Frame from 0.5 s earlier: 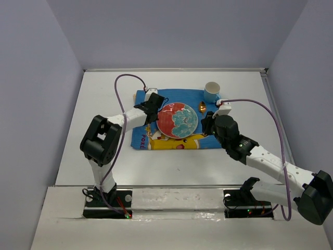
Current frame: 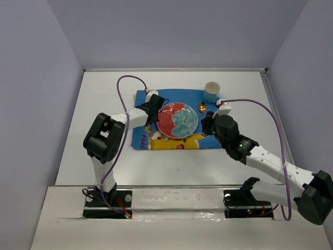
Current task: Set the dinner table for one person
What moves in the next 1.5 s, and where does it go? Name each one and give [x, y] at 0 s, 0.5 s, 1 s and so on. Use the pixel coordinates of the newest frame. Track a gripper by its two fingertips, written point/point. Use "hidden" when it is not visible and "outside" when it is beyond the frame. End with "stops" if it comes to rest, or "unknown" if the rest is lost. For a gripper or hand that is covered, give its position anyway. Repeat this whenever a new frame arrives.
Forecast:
robot's left gripper: [150, 118]/[150, 118] [145, 120]/[153, 120] [118, 91]/[137, 89] [96, 105]/[114, 106]
robot's right gripper: [202, 120]/[206, 119] [202, 120]/[206, 119] [209, 110]/[224, 110] [264, 107]/[278, 107]

